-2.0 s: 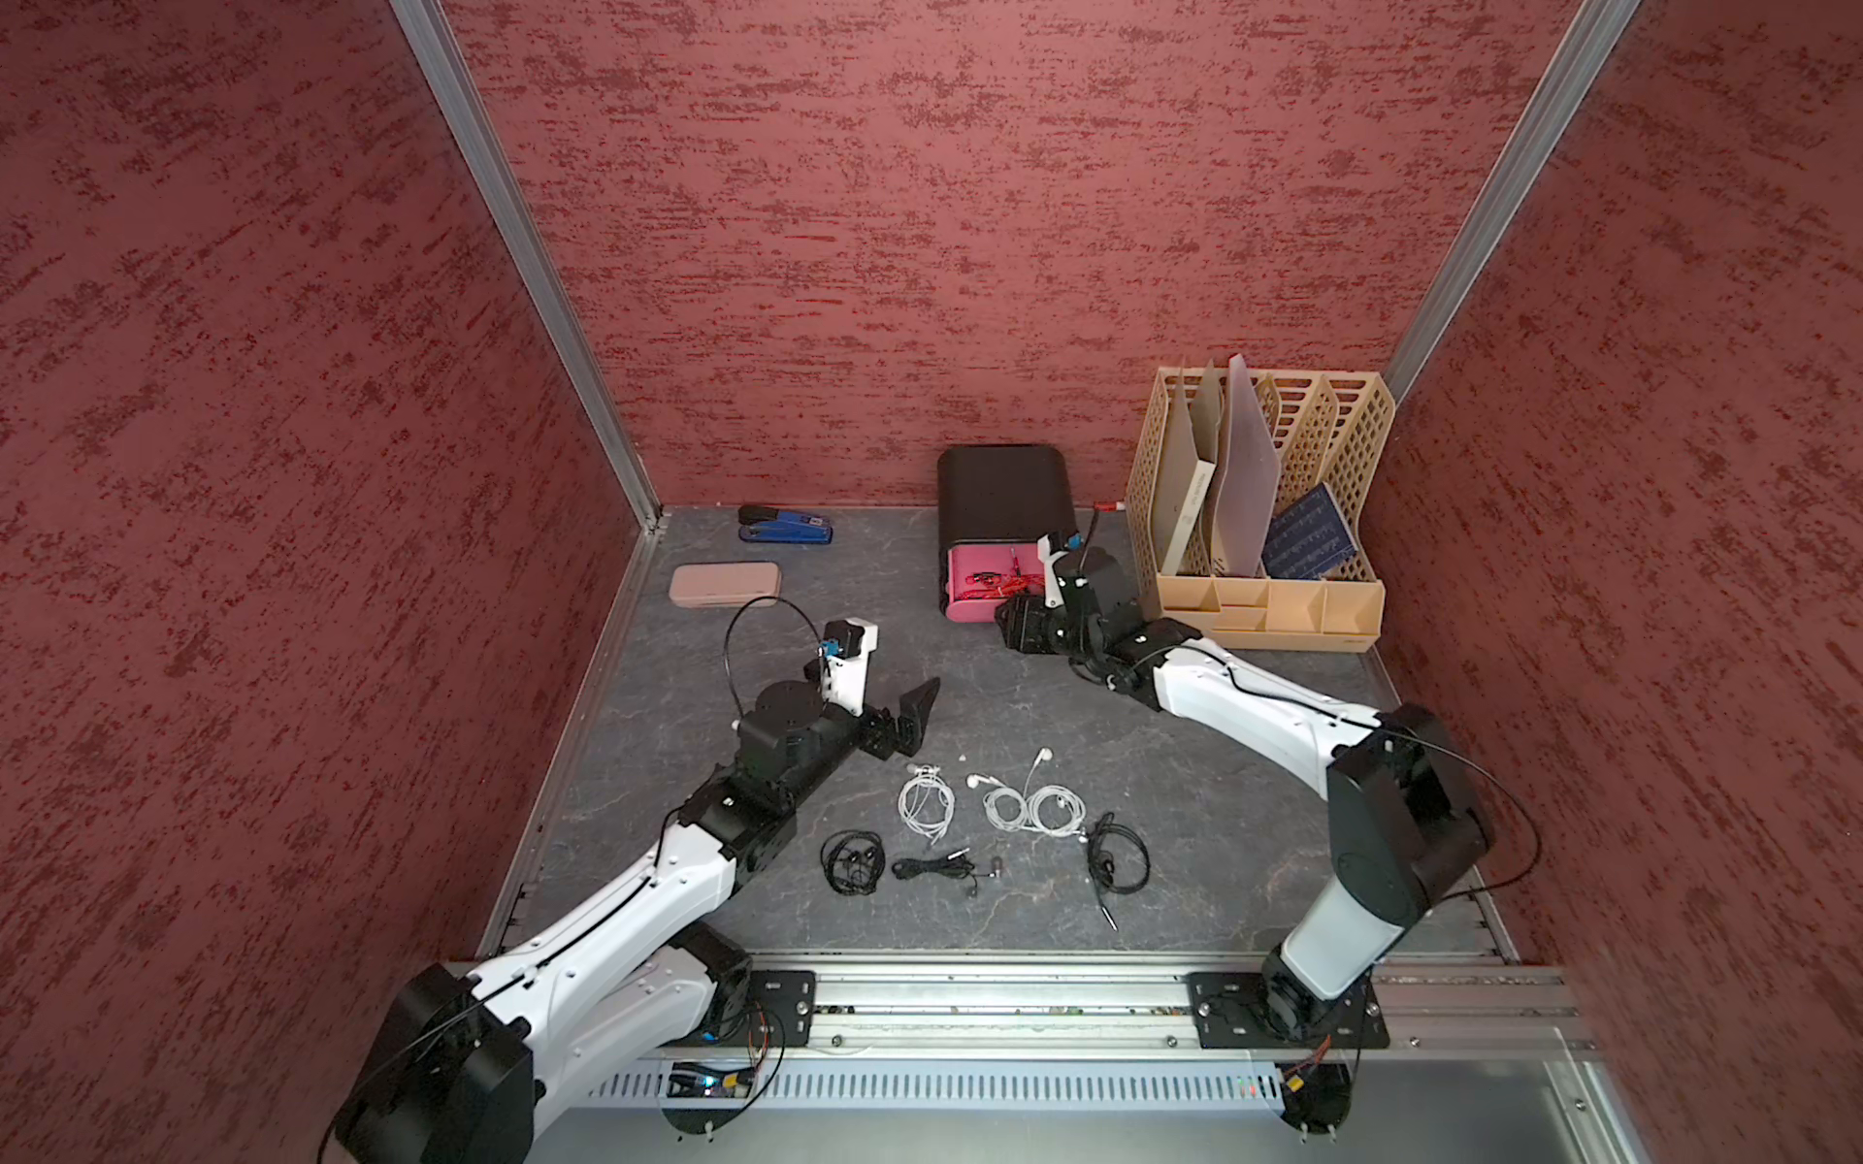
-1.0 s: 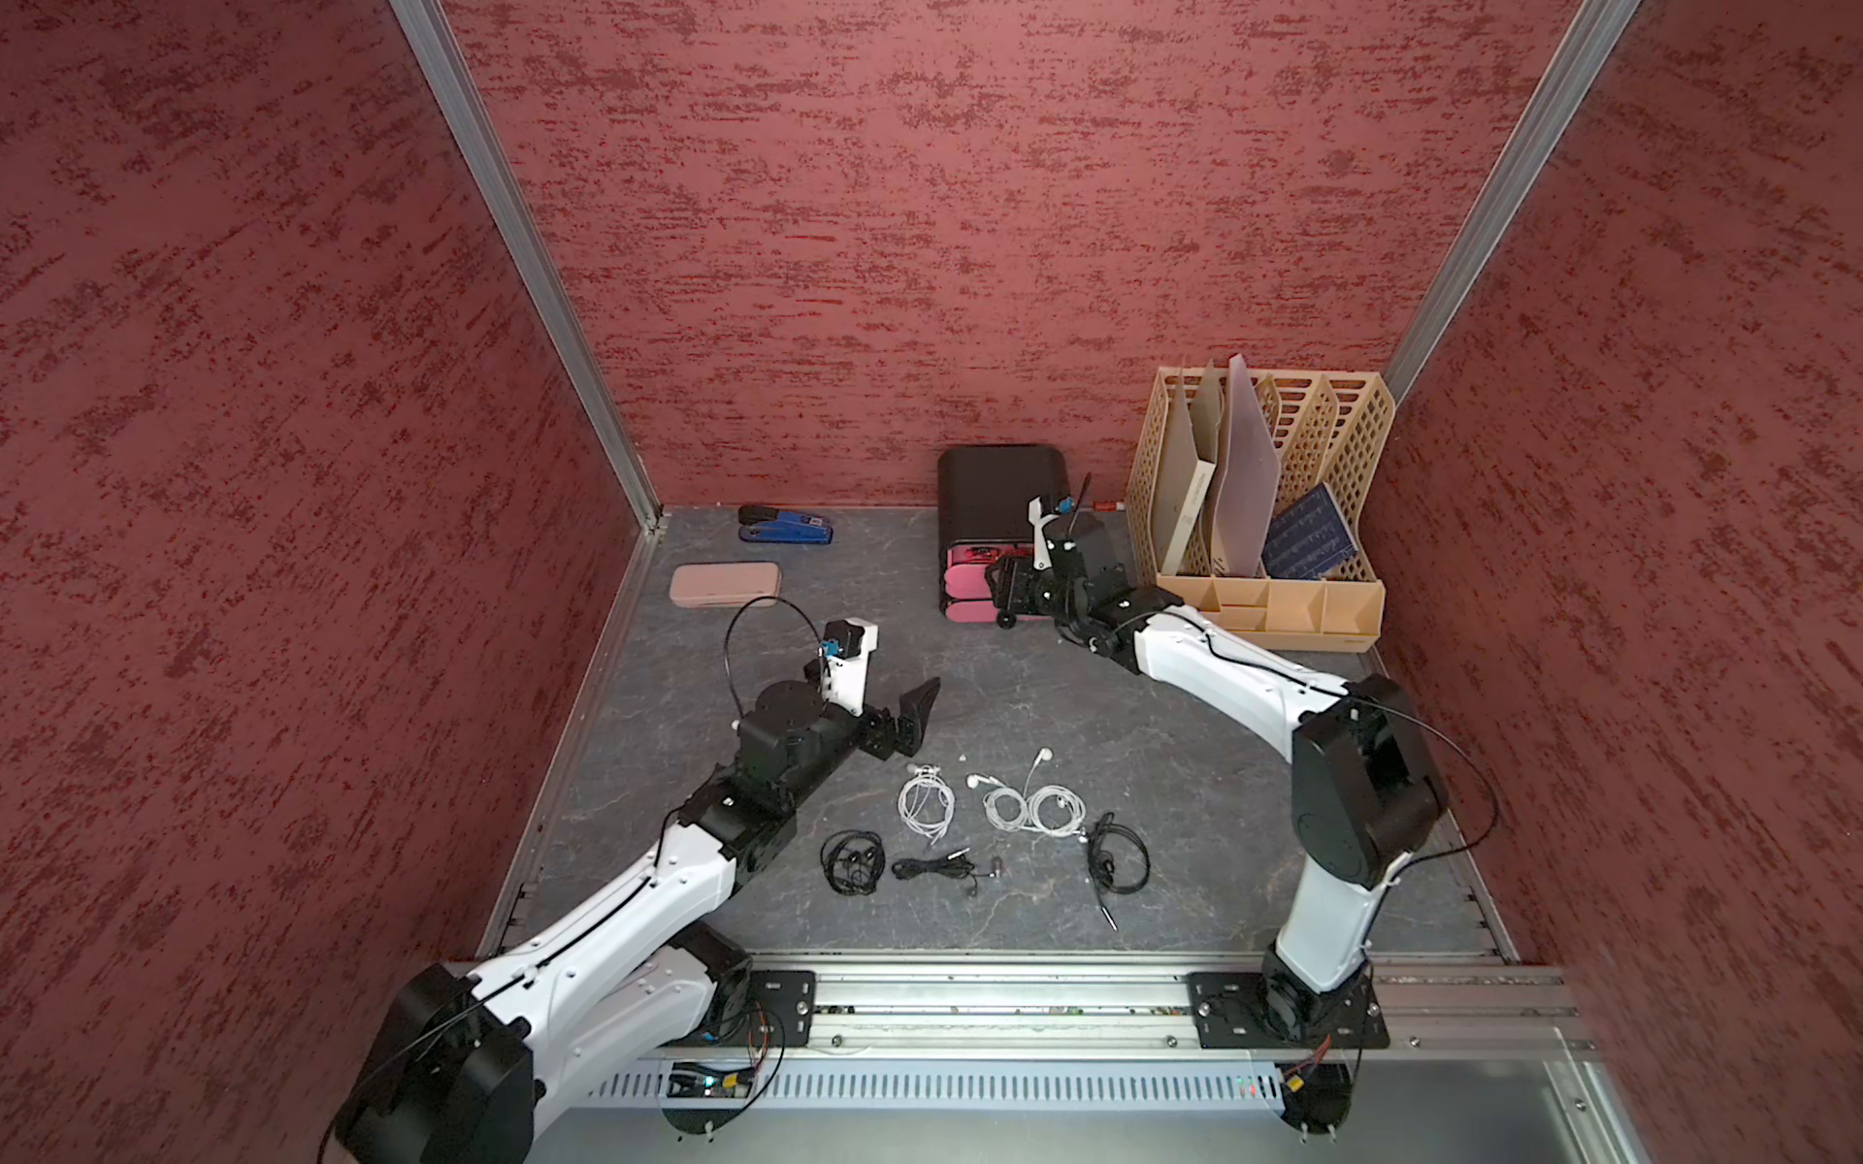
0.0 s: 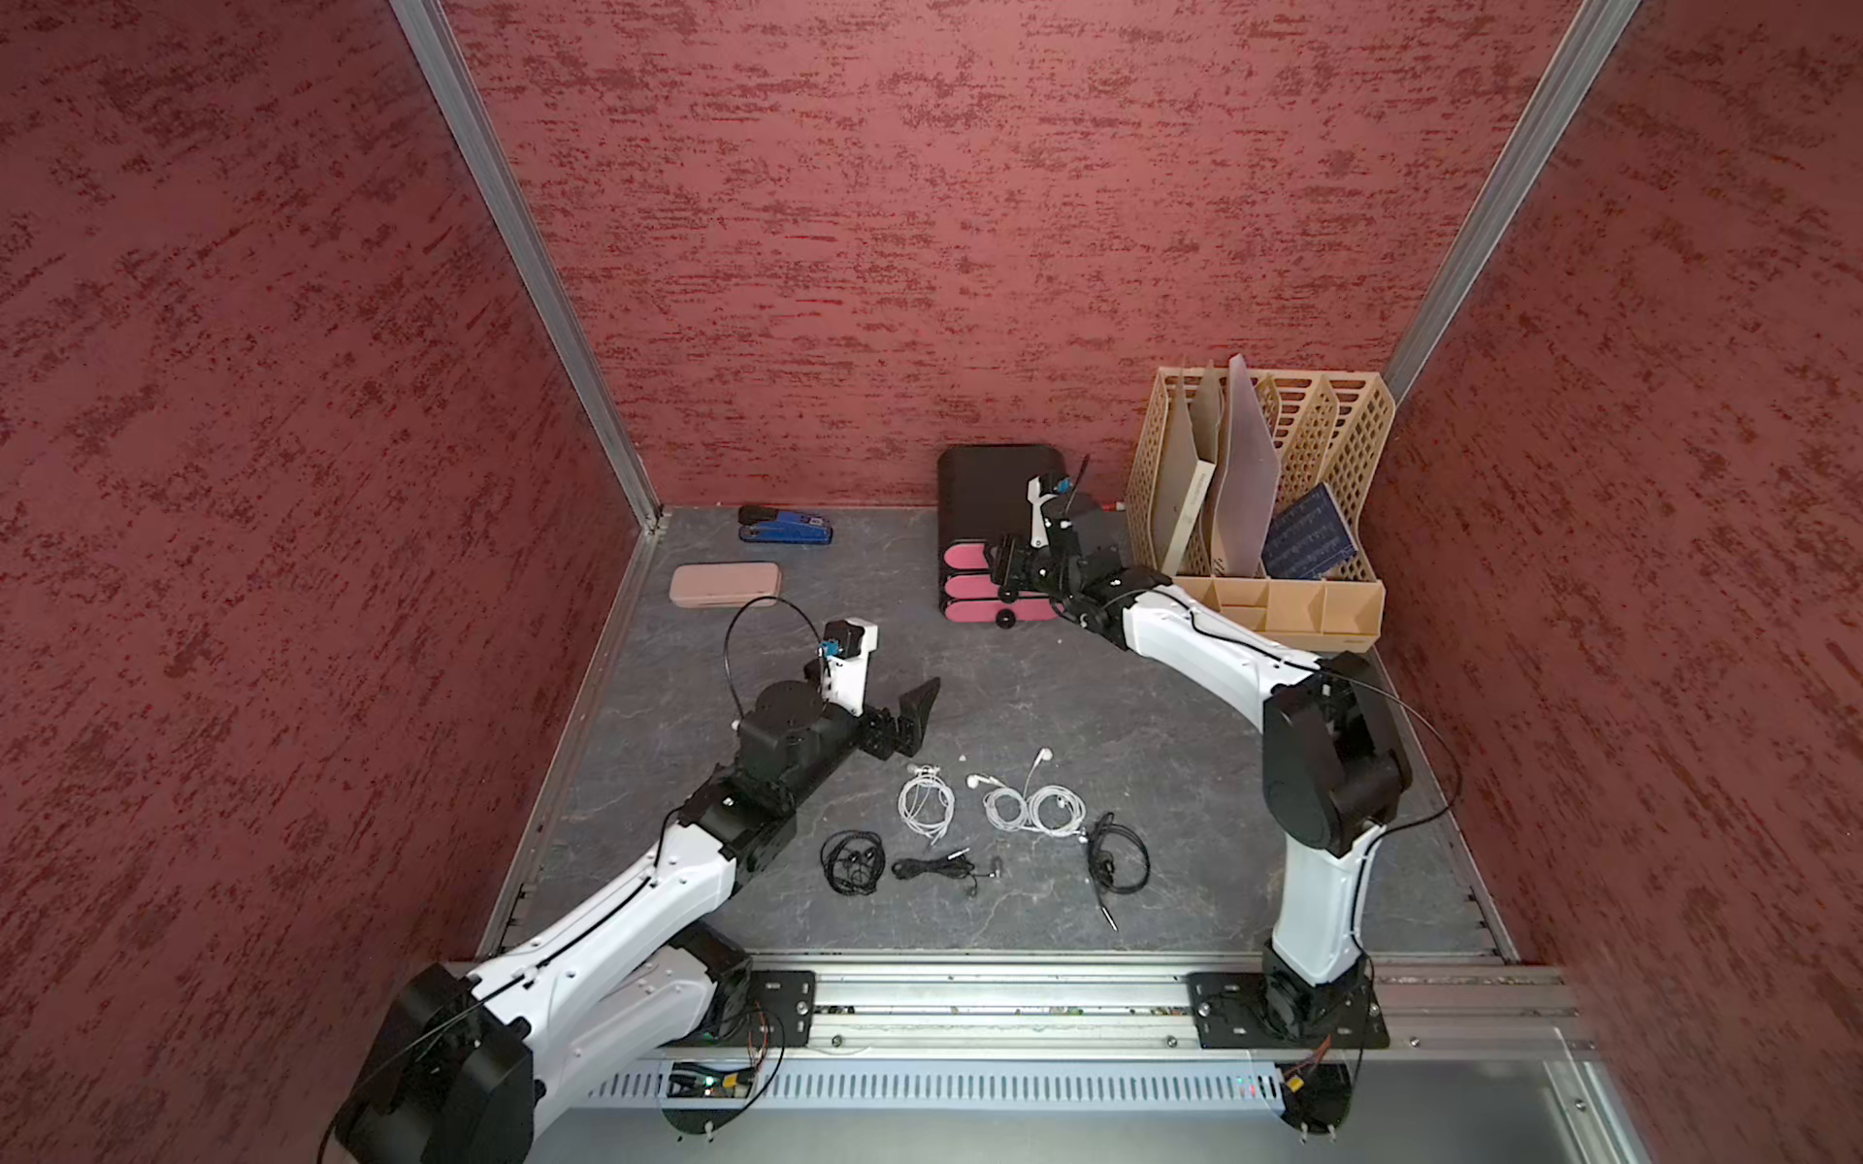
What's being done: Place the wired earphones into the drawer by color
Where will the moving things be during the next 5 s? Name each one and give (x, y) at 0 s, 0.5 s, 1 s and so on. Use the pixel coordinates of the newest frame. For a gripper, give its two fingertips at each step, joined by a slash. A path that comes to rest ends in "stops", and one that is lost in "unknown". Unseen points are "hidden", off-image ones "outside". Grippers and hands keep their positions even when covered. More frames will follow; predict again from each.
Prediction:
robot's right gripper: (990, 546)/(1025, 549) (1002, 578)/(1038, 580) (1002, 589)/(1034, 594) (1002, 597)/(1029, 603) (1003, 586)/(1026, 592) (1005, 586)/(1022, 590) (1006, 600)/(1024, 604) (1012, 625)/(1030, 629) (1020, 647)/(1038, 650) (1016, 652)/(1045, 657) (1024, 659)/(1062, 664)

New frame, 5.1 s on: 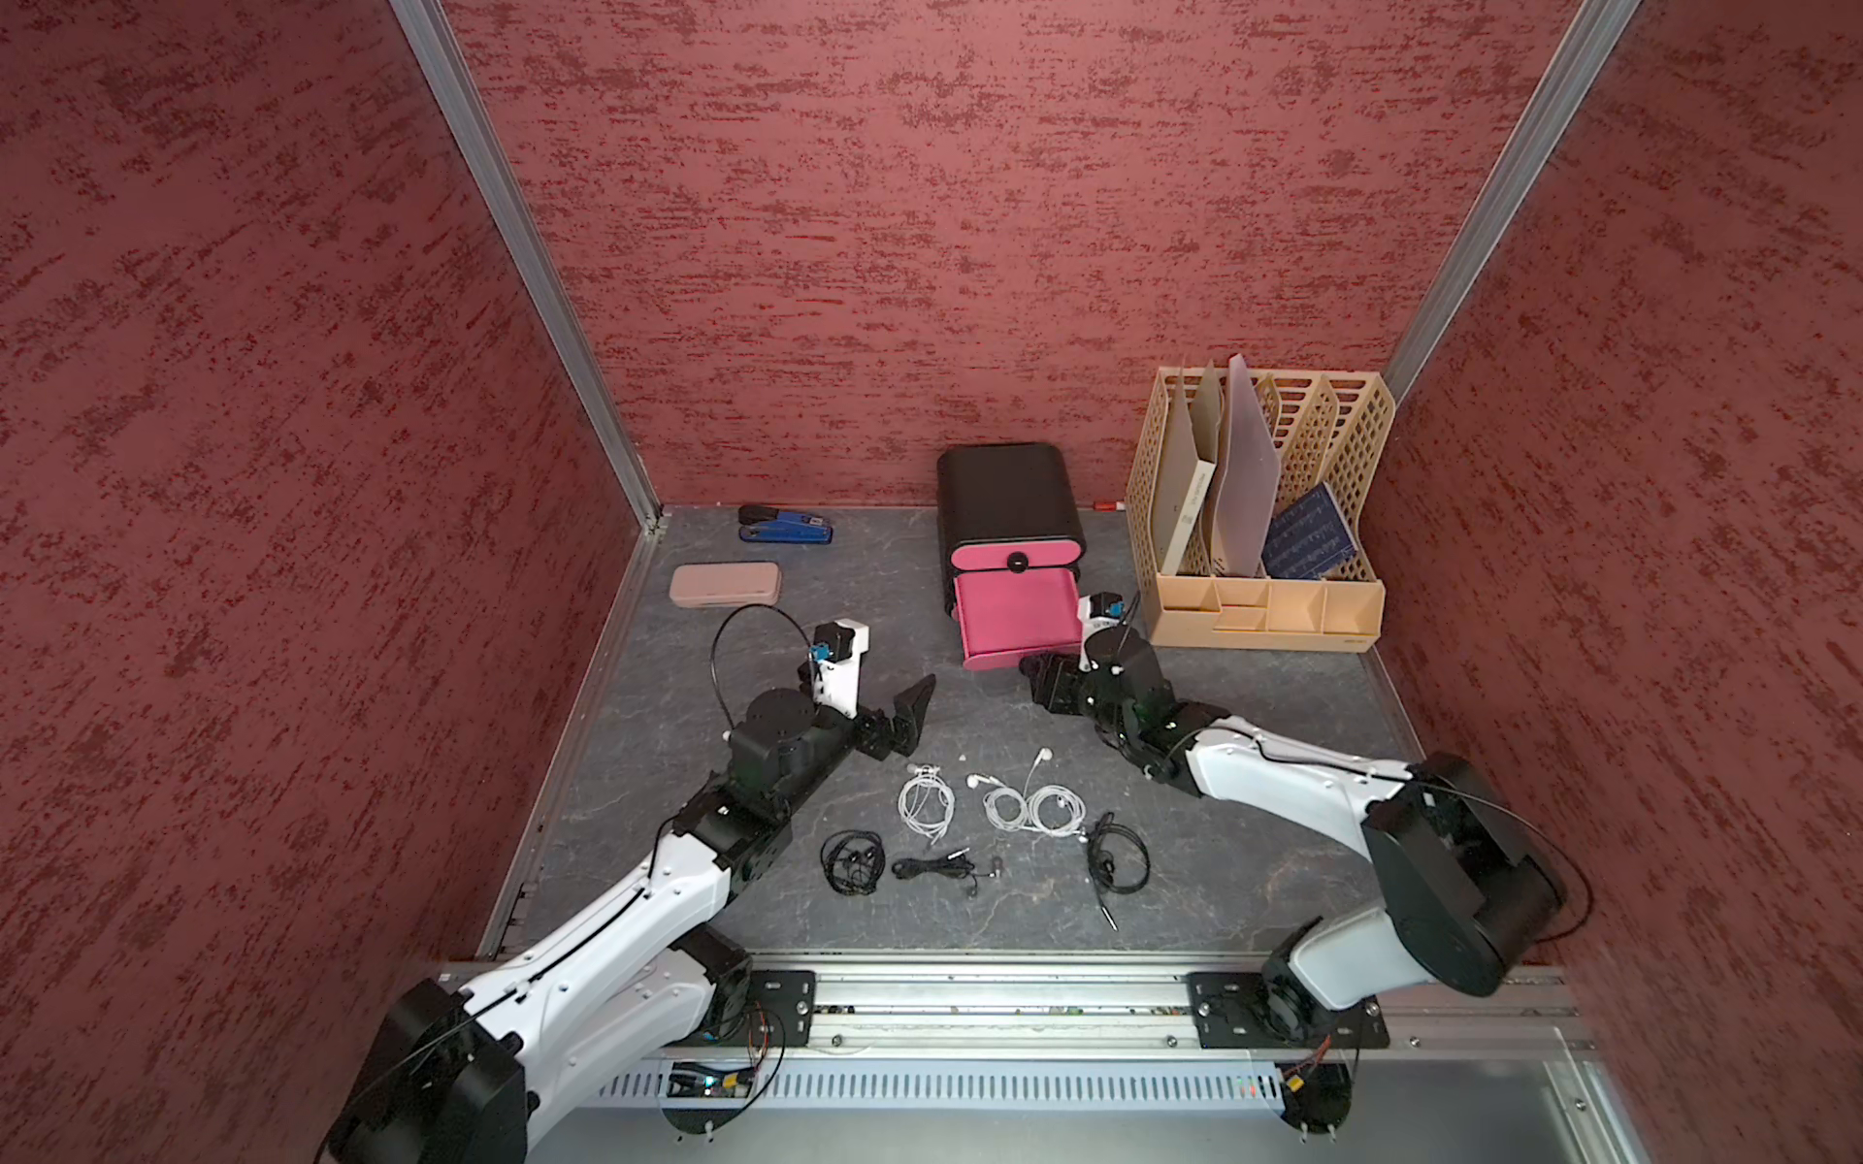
white coiled earphones: (1057, 812) (1057, 812) (1057, 812) (1057, 812) (1057, 812) (1061, 797) (1065, 762) (1051, 686) (1044, 632) (1044, 619) (1039, 617)
robot's right gripper: (1026, 662)/(1065, 665) (1036, 726)/(1074, 723) (1050, 786)/(1086, 780) (1056, 816)/(1084, 810) (1071, 816)/(1080, 814) (1077, 798)/(1080, 798) (1088, 756)/(1091, 756) (1076, 675)/(1080, 675) (1061, 623)/(1065, 623) stops

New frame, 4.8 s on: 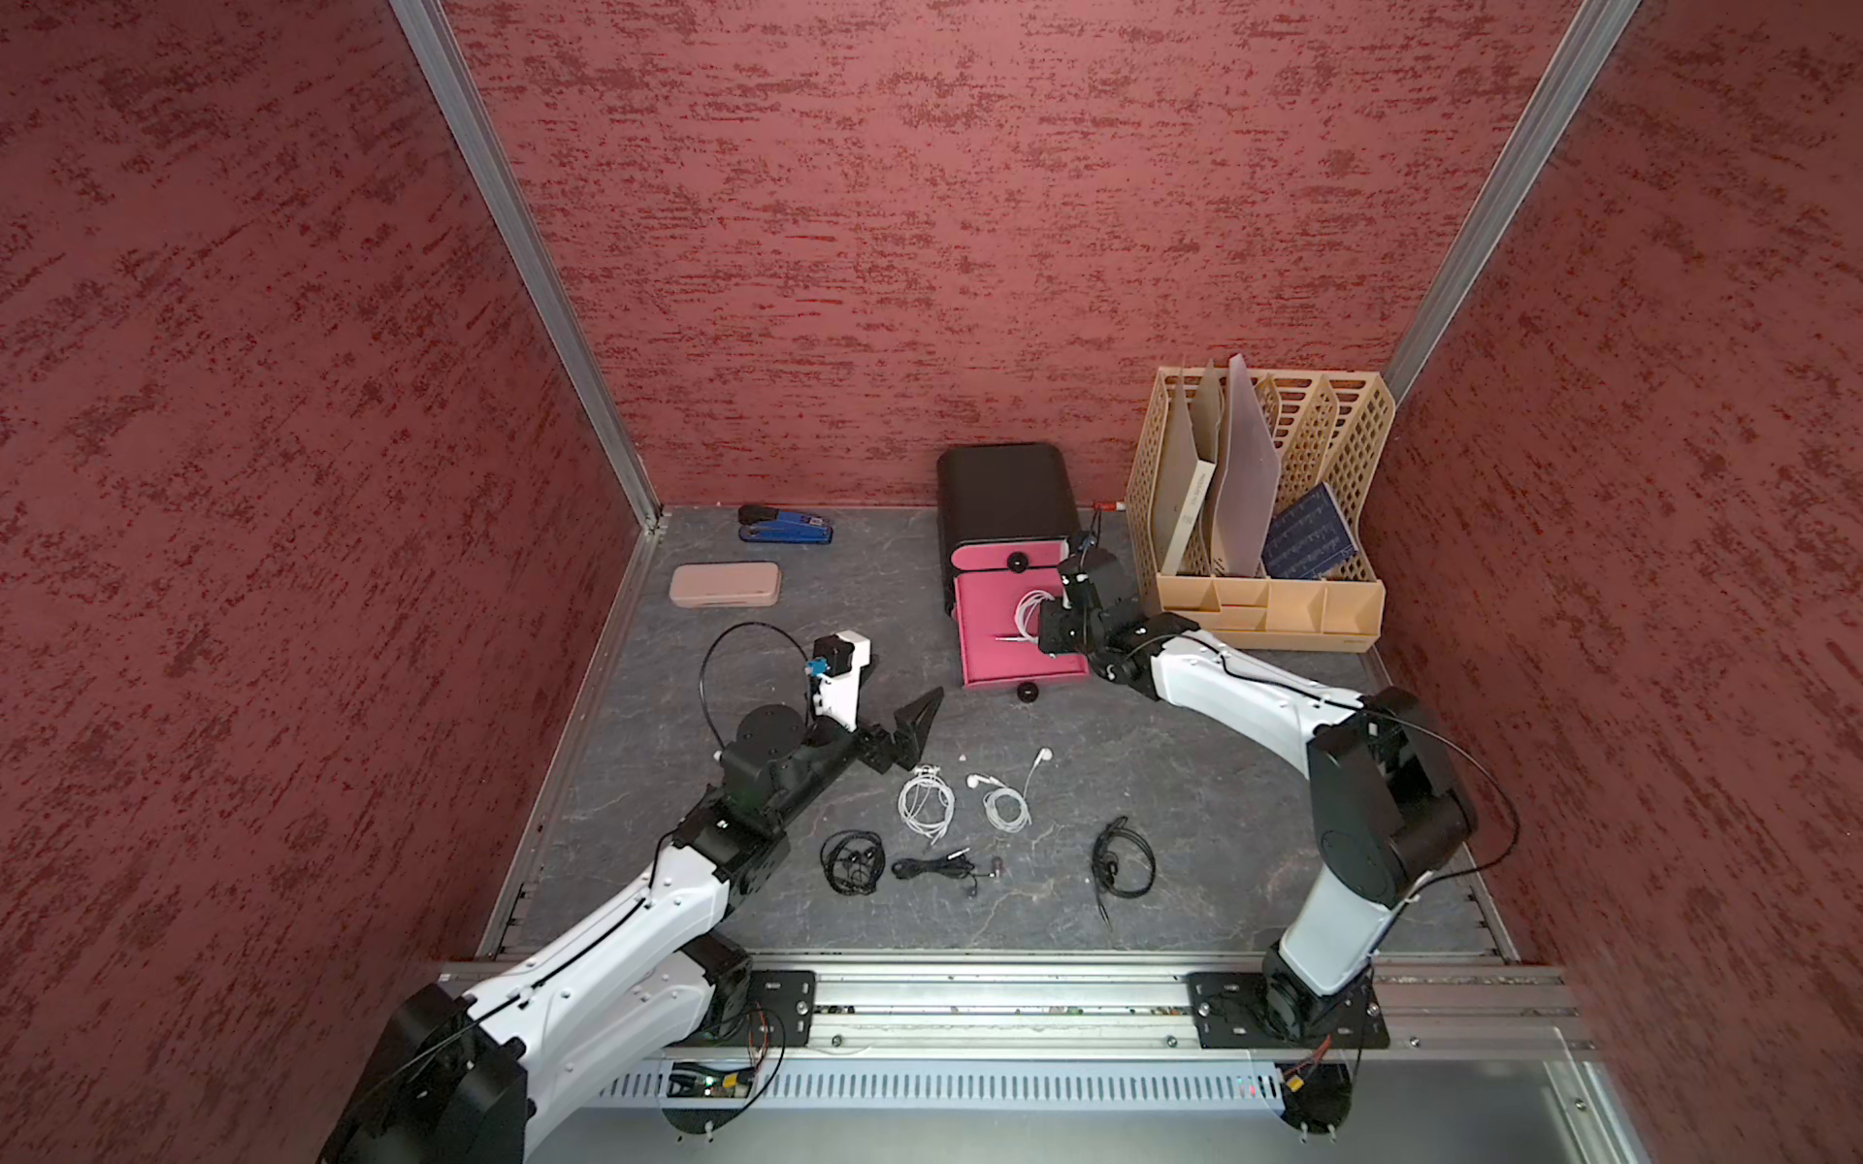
white coiled earphones: (1039, 617) (1039, 639) (1039, 658) stops
white coiled earphones: (926, 803) (926, 803) (926, 803) (926, 803) (926, 803) (926, 803) (926, 803) (927, 801) (925, 790) (928, 751) (946, 708)
robot's left gripper: (879, 659)/(941, 692) (879, 659)/(941, 692) (883, 670)/(945, 699) (877, 732)/(942, 745) (868, 782)/(935, 792) (871, 791)/(916, 798) (889, 790)/(914, 794) (899, 793)/(909, 794) (899, 788)/(902, 788) (898, 736)/(901, 737) (932, 677)/(935, 678)
robot's right gripper: (1054, 612)/(1057, 612) (1053, 622)/(1063, 623) (1062, 633)/(1096, 632) (1103, 688)/(1145, 683) stops

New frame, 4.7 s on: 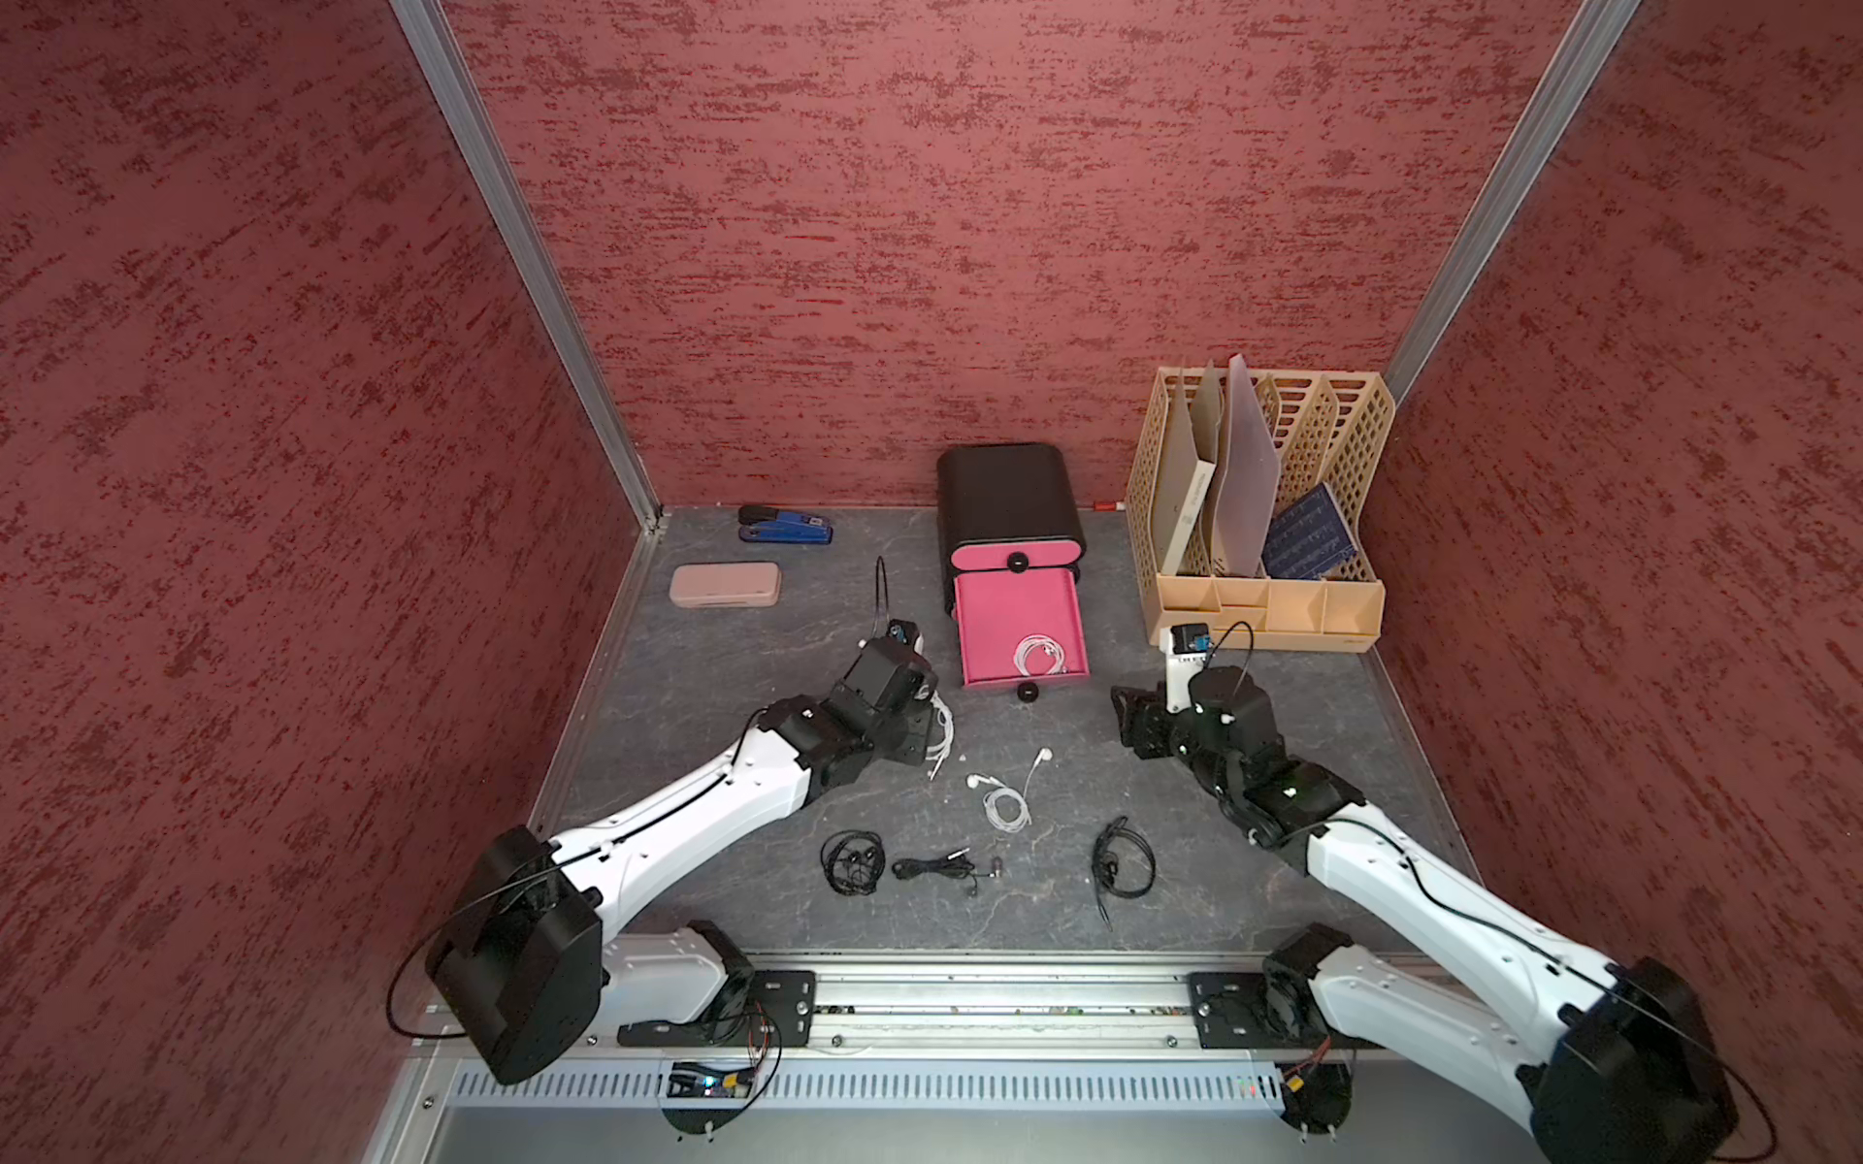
white coiled earphones: (931, 730) (955, 693) (979, 656) (998, 626) (993, 643) stops
robot's left gripper: (907, 714)/(910, 715) (953, 654)/(956, 654) (984, 614)/(986, 614) (982, 617)/(985, 618) (960, 614)/(1003, 621) (935, 655)/(1003, 670) (958, 752)/(1024, 784) (963, 780)/(1011, 802) (980, 794)/(1009, 806) (982, 796)/(1001, 804) (991, 802)/(993, 802)

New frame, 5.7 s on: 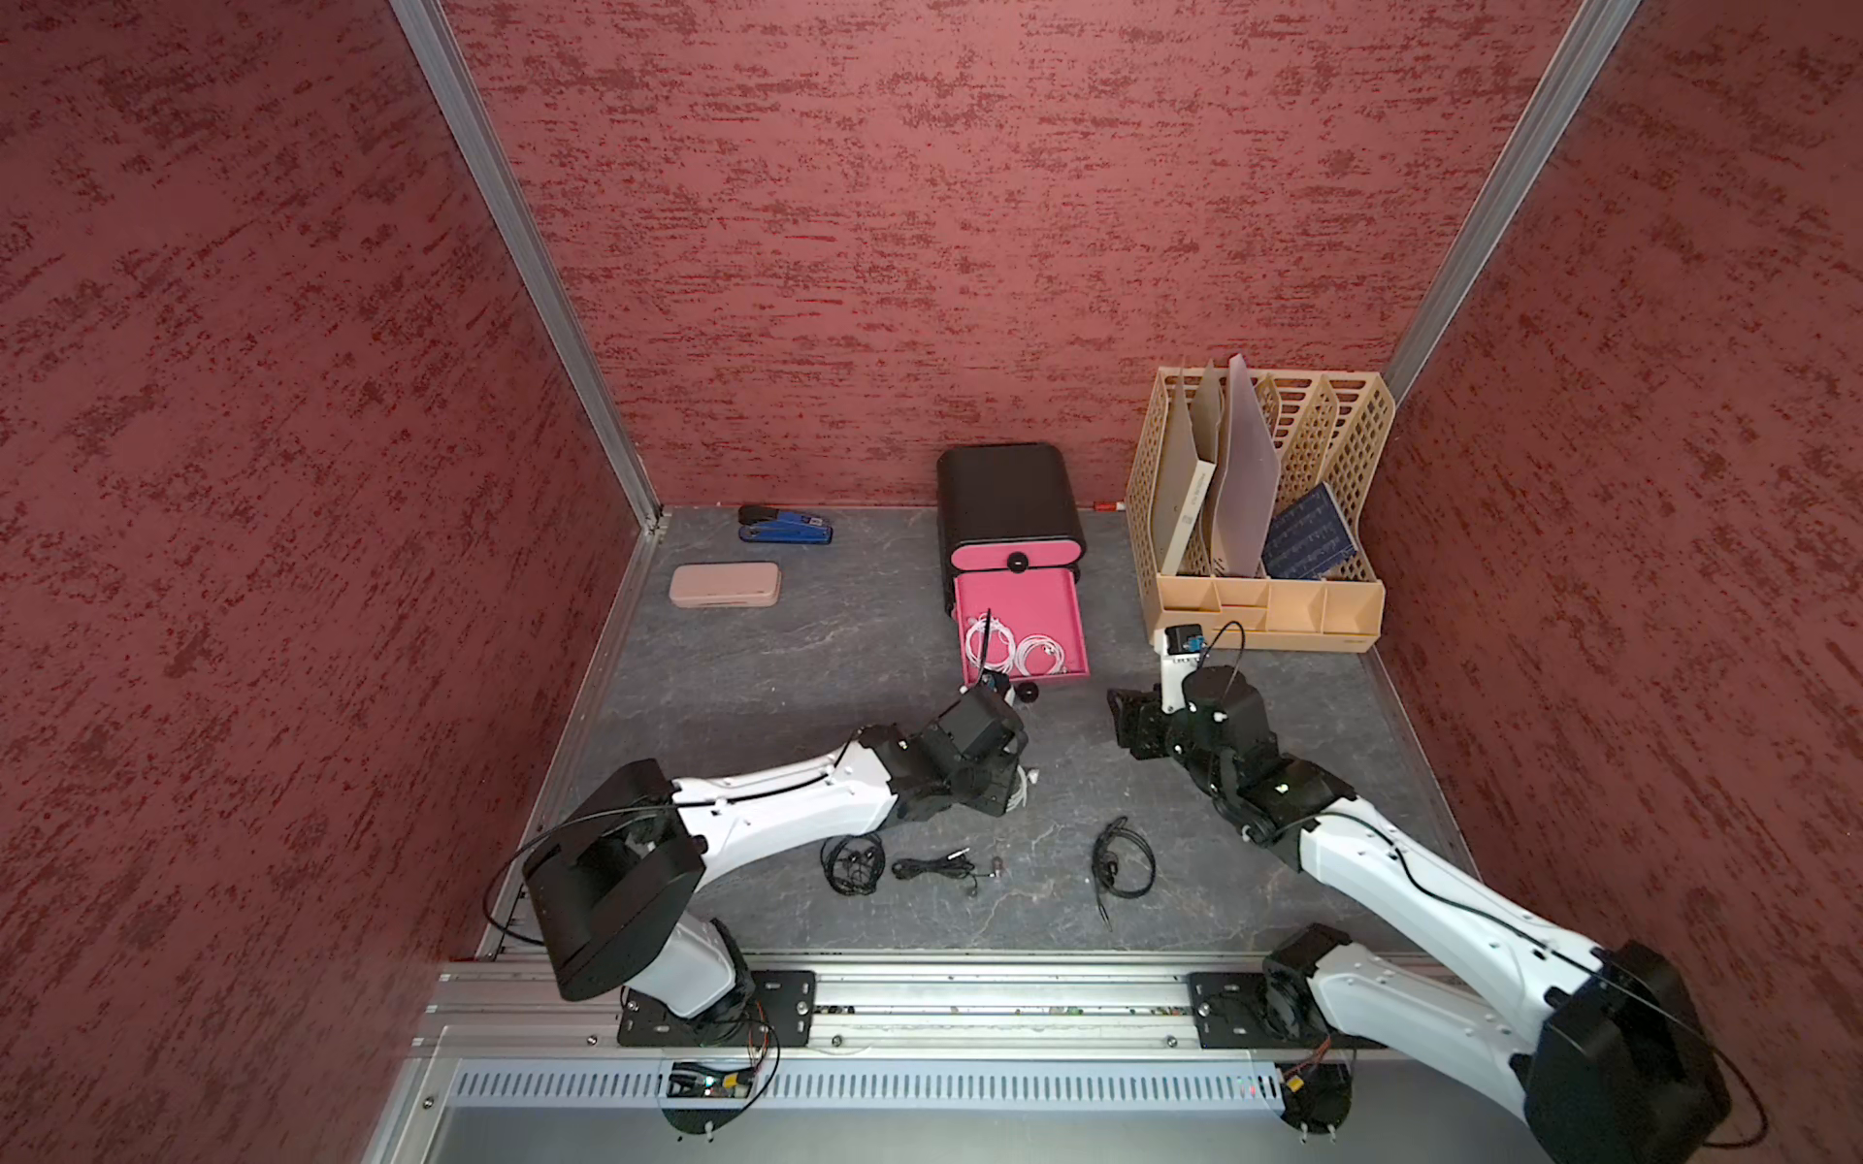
white coiled earphones: (1010, 786) (1013, 713) (1028, 634) (1042, 613) (1038, 613) (1032, 620) stops
robot's left gripper: (995, 769)/(998, 770) (996, 699)/(999, 699) (1012, 622)/(1014, 622) (1033, 594)/(1035, 595) (1027, 598)/(1029, 598) (1012, 600)/(1014, 600) (992, 605)/(1019, 611) (951, 601)/(1007, 612) (891, 659)/(958, 677) (875, 683)/(941, 705) (875, 681)/(941, 702)
robot's right gripper: (1109, 694)/(1155, 689) (1109, 694)/(1155, 689) (1109, 693)/(1155, 688) (1110, 692)/(1156, 687) (1111, 692)/(1156, 687) (1111, 692)/(1156, 687) (1111, 692)/(1156, 687) (1103, 698)/(1147, 692) (1056, 715)/(1103, 714) (1012, 715)/(1055, 715) (997, 703)/(1037, 705)

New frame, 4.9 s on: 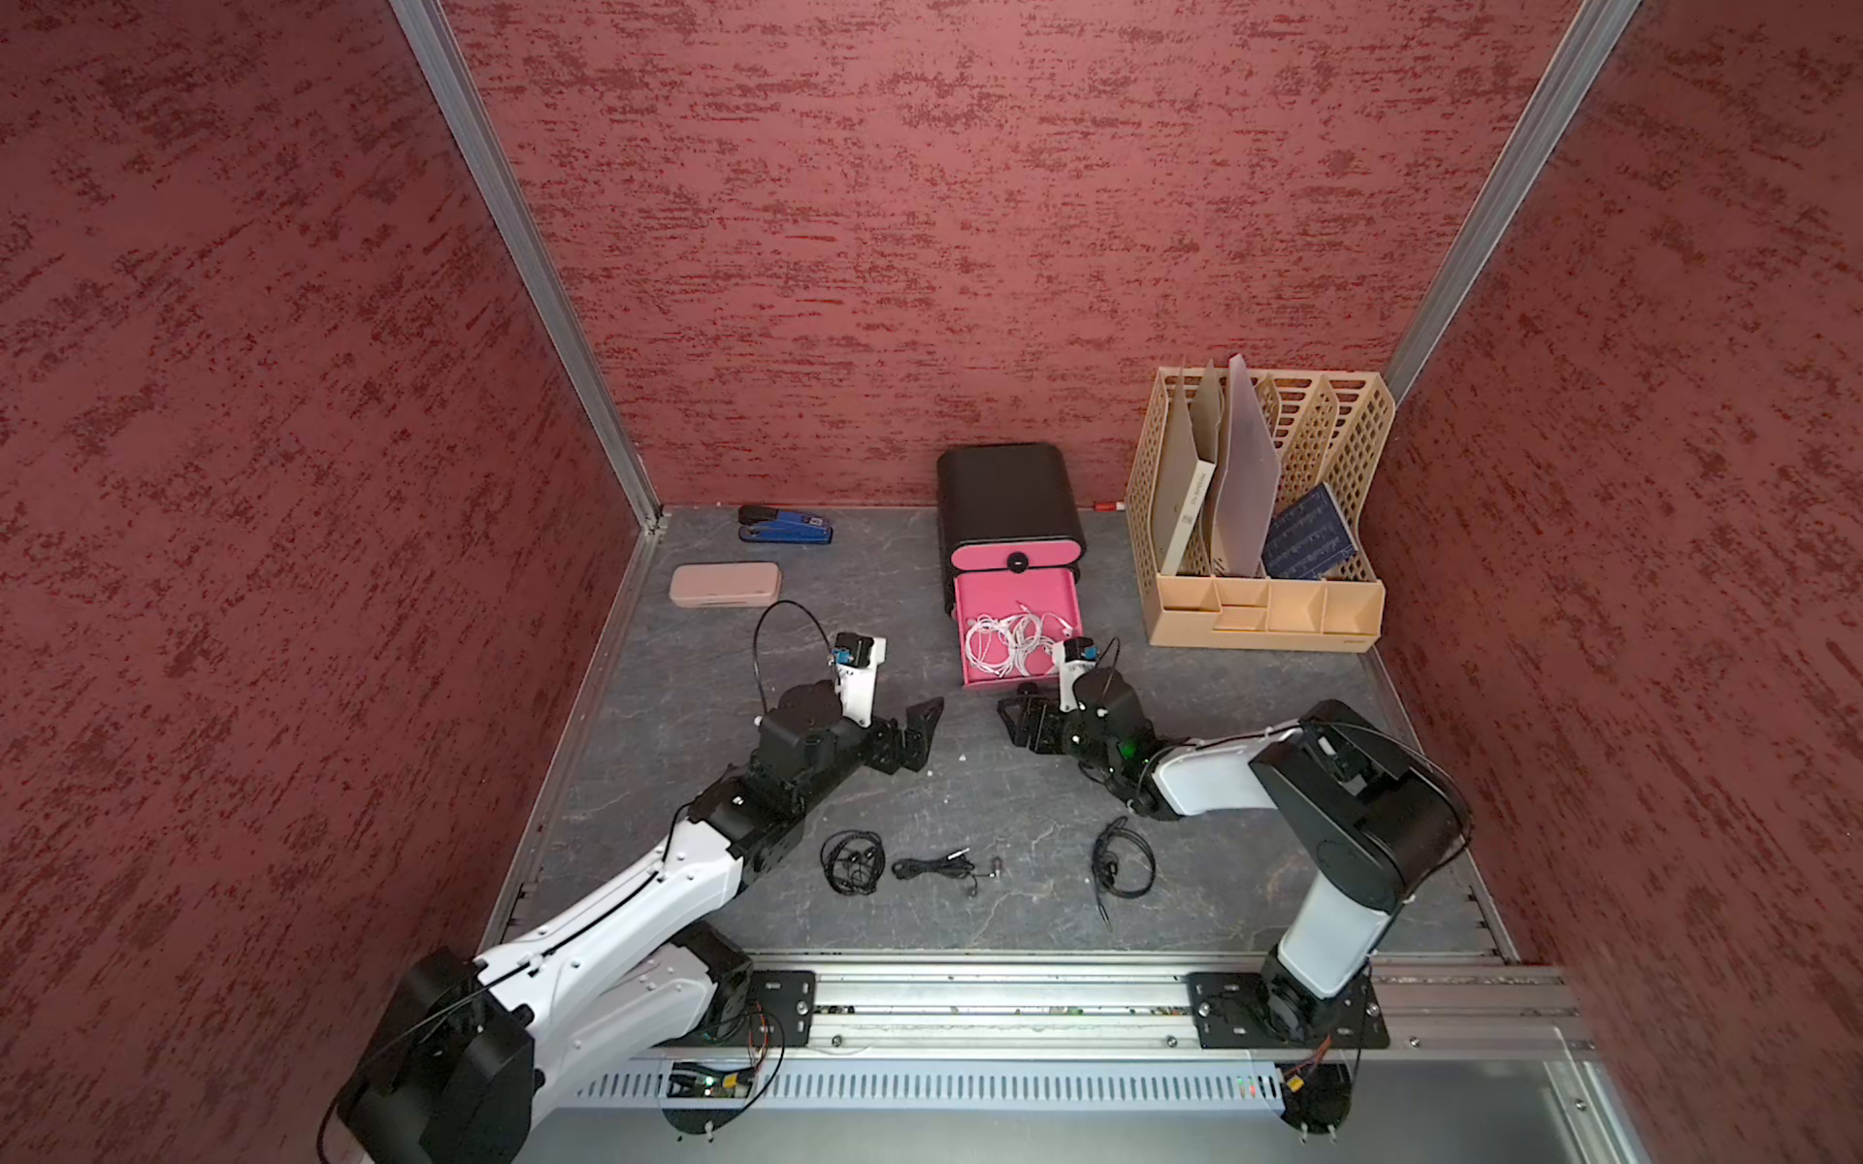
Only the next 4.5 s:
pink middle drawer: (1022, 629) (1022, 629) (1015, 622) (1010, 613) (1010, 605) (1010, 605) (1010, 605) (1010, 605) (1008, 598) (1007, 586)
white coiled earphones: (1039, 658) (1039, 658) (1033, 649) (1030, 636) (1028, 623) (1028, 623) (1028, 623) (1028, 623) (1025, 610) hidden
white coiled earphones: (990, 646) (990, 646) (983, 635) (981, 625) (978, 611) (978, 611) (978, 611) (978, 611) (975, 598) (975, 579)
white coiled earphones: (1025, 629) (1025, 629) (1020, 620) (1016, 607) (1013, 597) (1013, 597) (1013, 597) (1013, 597) (1010, 586) hidden
robot's right gripper: (999, 705)/(1039, 707) (994, 690)/(1033, 692) (992, 679)/(1031, 680) (989, 662)/(1029, 662) (984, 637)/(1027, 638) (980, 617)/(1024, 619) (988, 623)/(1032, 626) (990, 649)/(1035, 653) (982, 630)/(1027, 636) (980, 602)/(1025, 609)

